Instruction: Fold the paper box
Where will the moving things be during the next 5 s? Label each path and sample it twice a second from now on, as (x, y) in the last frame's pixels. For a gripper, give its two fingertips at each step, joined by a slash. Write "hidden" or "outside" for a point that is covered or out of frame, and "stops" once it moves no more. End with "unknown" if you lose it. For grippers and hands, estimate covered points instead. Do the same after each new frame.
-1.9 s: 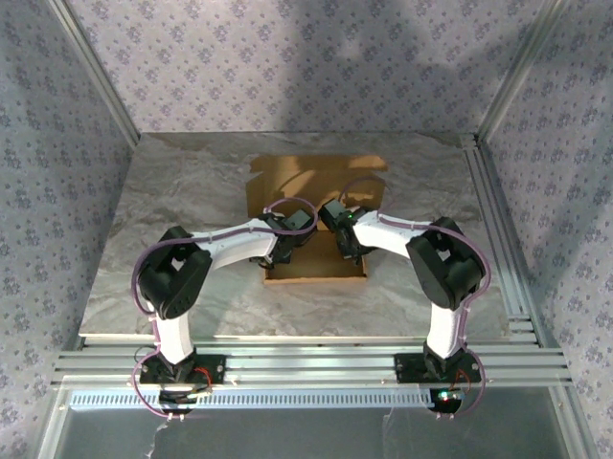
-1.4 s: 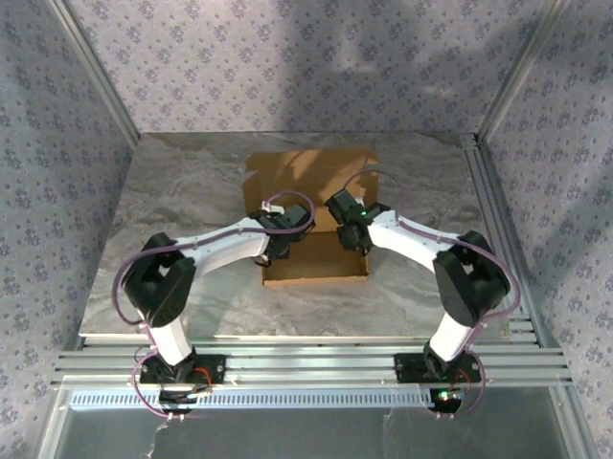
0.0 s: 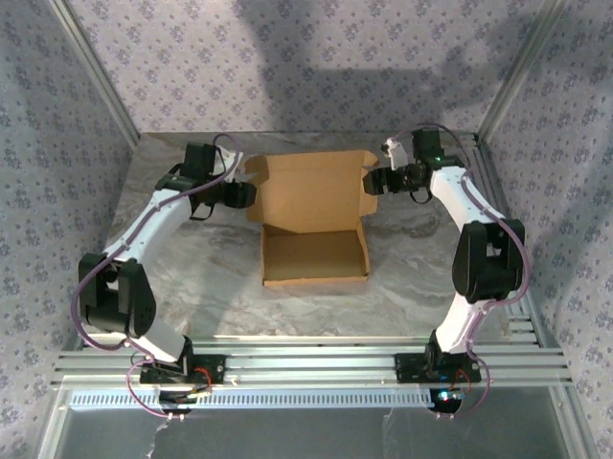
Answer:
brown cardboard box: (312, 215) (310, 216) (308, 217) (305, 219) (301, 227) (299, 226) (299, 216) (297, 216) (294, 226) (291, 234) (288, 237)
robot's left gripper: (235, 190)/(253, 194) (245, 188)/(258, 191) (251, 191)/(256, 192) (250, 189)/(250, 189) (243, 197)/(243, 197) (244, 198)/(244, 198) (247, 178)/(247, 178) (246, 187)/(246, 187) (242, 198)/(242, 198) (238, 206)/(238, 206) (236, 211)/(236, 211)
robot's right gripper: (364, 186)/(382, 183) (360, 185)/(372, 183) (359, 187)/(363, 186) (358, 192)/(358, 192) (352, 197)/(352, 197) (352, 203)/(352, 203) (354, 183)/(354, 183) (351, 193)/(351, 193) (347, 204)/(347, 204) (345, 210)/(345, 210) (343, 216)/(345, 216)

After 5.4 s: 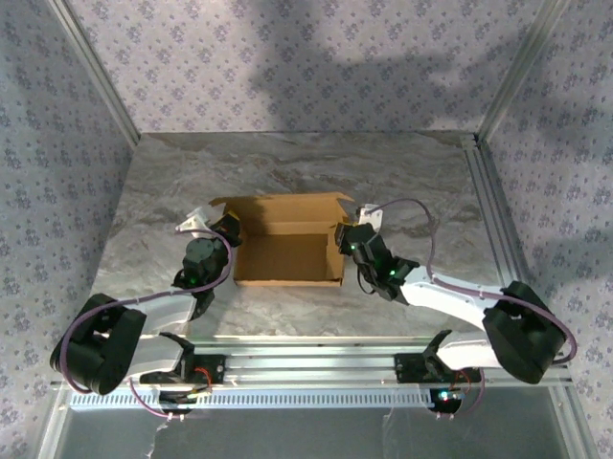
brown cardboard box: (286, 239) (288, 242) (289, 242) (289, 241) (292, 232) (295, 226) stops
robot's right gripper: (343, 224)/(354, 225) (356, 213)/(369, 216) (367, 222)/(374, 226) (352, 247)/(365, 250) (343, 242)/(361, 244) (336, 229)/(348, 229) (345, 237)/(346, 236) (345, 239)/(347, 238) (336, 231)/(349, 227) (343, 238)/(352, 236) (348, 241)/(349, 240)

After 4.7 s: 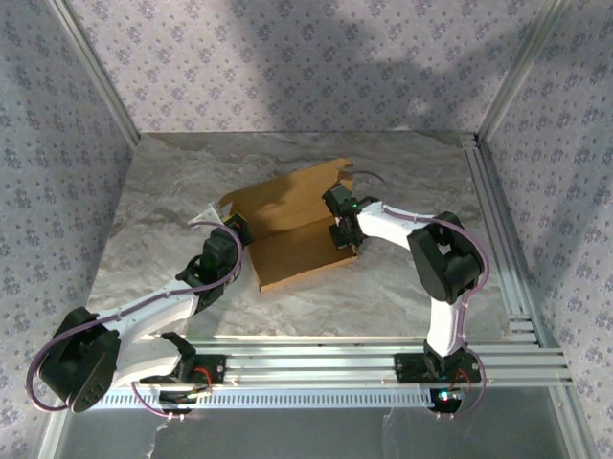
brown cardboard box: (293, 225) (293, 226) (293, 227) (294, 226) (294, 226) (293, 225) (291, 229) (287, 241) (286, 249) (284, 256) (283, 256)
robot's left gripper: (236, 215)/(236, 215) (236, 216)/(236, 216) (237, 214)/(237, 214) (238, 212)/(238, 212) (238, 210)/(238, 210) (239, 207)/(239, 207) (240, 205)/(240, 205) (233, 215)/(233, 215) (233, 227)/(235, 225) (233, 236)/(234, 236) (232, 241)/(232, 241)
robot's right gripper: (347, 238)/(348, 237) (342, 242)/(354, 236) (357, 197)/(377, 191) (349, 195)/(366, 186) (340, 188)/(351, 180) (343, 192)/(343, 192) (342, 196)/(342, 196) (337, 213)/(337, 213) (338, 226)/(338, 226) (337, 231)/(337, 231) (331, 245)/(338, 243)

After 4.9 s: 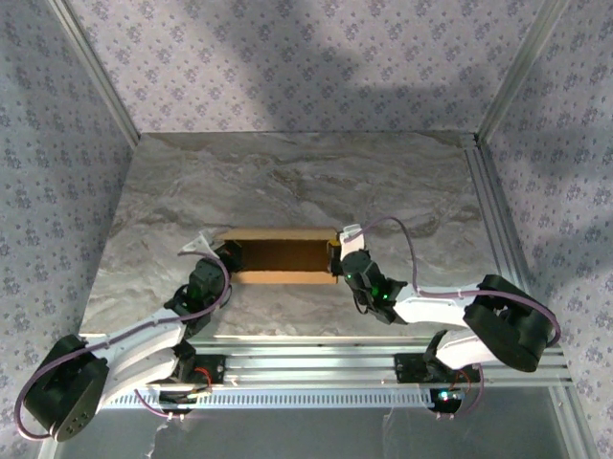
brown cardboard box: (283, 256) (283, 256) (284, 256) (284, 255) (284, 254) (283, 254) (287, 246) (296, 236) (304, 234) (310, 234) (314, 235)
robot's left gripper: (233, 241)/(233, 241) (231, 243)/(231, 243) (234, 244)/(234, 244) (234, 244)/(234, 244) (234, 245)/(234, 245) (234, 245)/(234, 245) (228, 254)/(236, 250) (213, 269)/(226, 260) (233, 254)/(252, 247) (245, 253)/(258, 249) (250, 254)/(261, 251)
robot's right gripper: (333, 240)/(337, 239) (327, 257)/(345, 253) (336, 259)/(352, 261) (318, 248)/(331, 263) (307, 233)/(313, 246) (309, 233)/(312, 239) (311, 239)/(311, 239) (323, 240)/(323, 240) (332, 241)/(332, 241) (337, 243)/(337, 243) (343, 248)/(347, 257)

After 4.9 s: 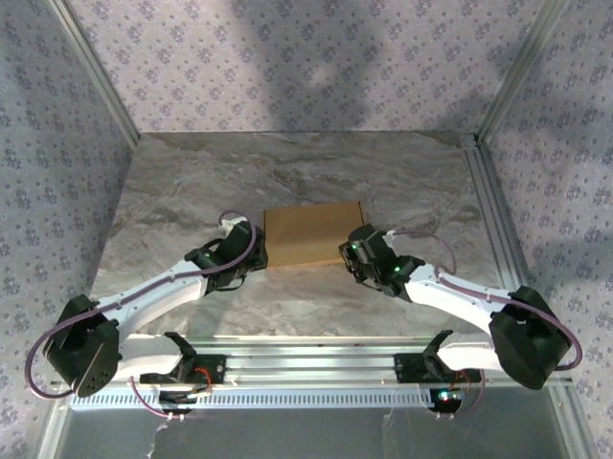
robot's left gripper: (249, 255)/(260, 252) (248, 246)/(262, 244) (252, 242)/(268, 244) (253, 248)/(270, 250) (259, 254)/(276, 255) (262, 254)/(280, 255) (265, 254)/(280, 254) (266, 257)/(280, 256) (265, 260)/(278, 260) (264, 265)/(277, 264) (264, 267)/(276, 267)
robot's right gripper: (343, 249)/(344, 252) (350, 238)/(365, 250) (367, 226)/(390, 230) (360, 233)/(382, 235) (356, 240)/(377, 242) (361, 240)/(384, 242) (357, 243)/(379, 246) (357, 246)/(376, 249) (361, 251)/(379, 253) (361, 256)/(378, 257) (361, 260)/(377, 262)

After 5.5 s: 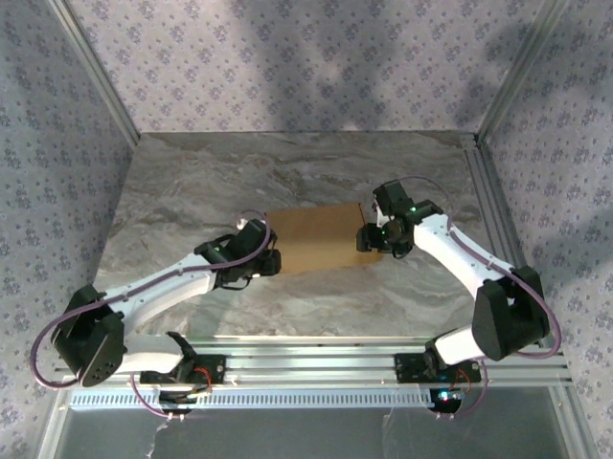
robot's left gripper: (258, 262)/(275, 261) (262, 256)/(270, 256) (262, 253)/(270, 253) (262, 262)/(272, 262) (263, 268)/(273, 268) (266, 266)/(276, 266) stops
robot's right gripper: (362, 246)/(383, 248) (365, 249)/(377, 250) (364, 249)/(378, 249) (362, 253)/(378, 254) (361, 259)/(377, 259) (359, 259)/(375, 260) (358, 261)/(374, 262) (359, 265)/(373, 266) stops

